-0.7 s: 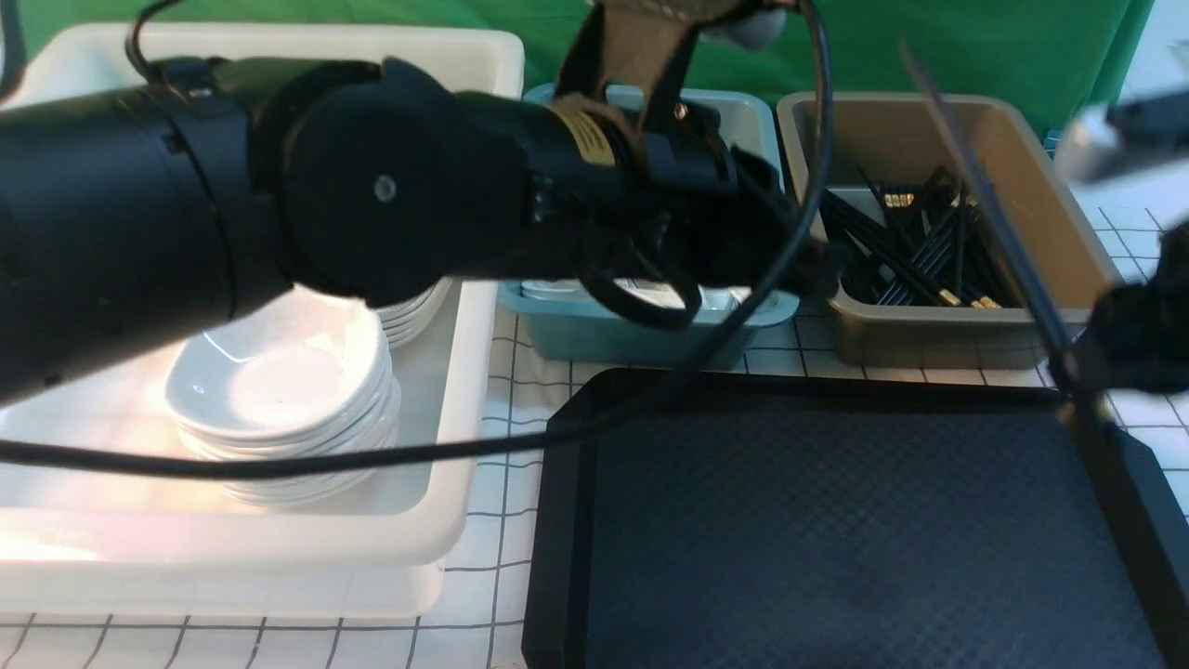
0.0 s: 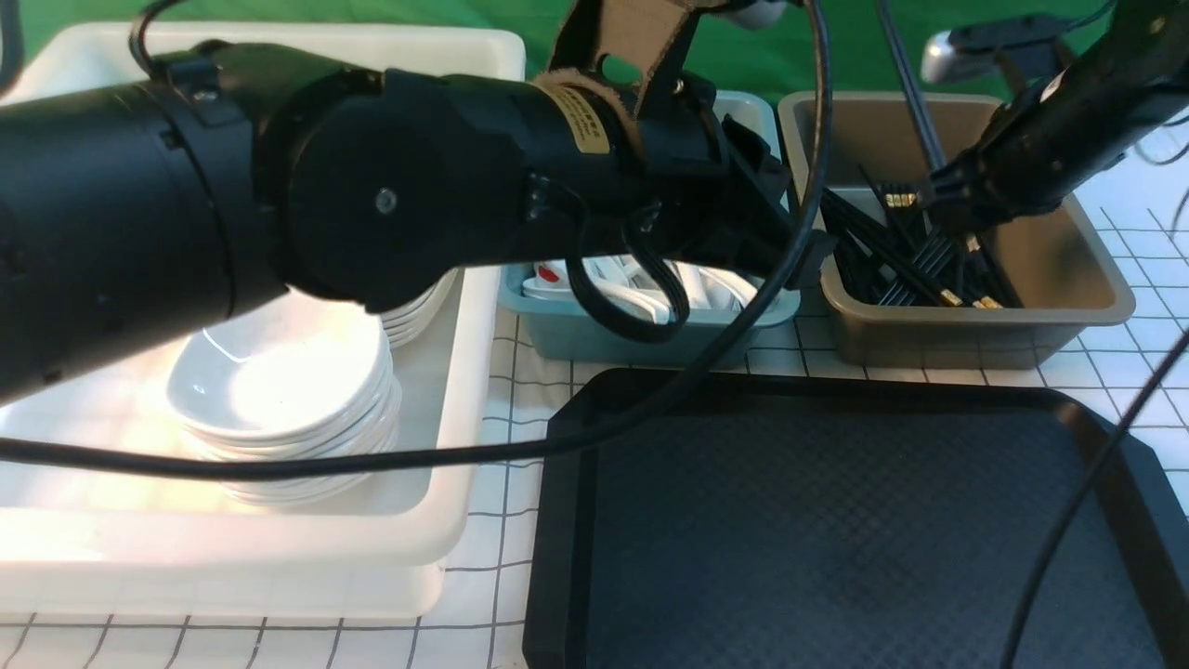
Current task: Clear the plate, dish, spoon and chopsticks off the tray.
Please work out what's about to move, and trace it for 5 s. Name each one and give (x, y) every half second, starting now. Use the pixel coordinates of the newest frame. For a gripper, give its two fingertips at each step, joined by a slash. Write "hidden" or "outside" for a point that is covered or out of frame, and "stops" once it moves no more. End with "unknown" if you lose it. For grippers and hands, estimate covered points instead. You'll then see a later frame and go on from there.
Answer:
black chopsticks: (920, 115) (938, 169) (957, 223) (960, 234) stops
robot's left gripper: (778, 181)/(779, 182) (771, 205)/(773, 206) (710, 181)/(712, 182) (356, 248)/(358, 250) (250, 478)/(252, 479) (284, 420)/(285, 421) (281, 423)/(283, 425) outside (19, 584)/(22, 584) stops
robot's right gripper: (946, 227)/(962, 223) (957, 271)/(996, 263) outside outside outside outside outside outside outside stops

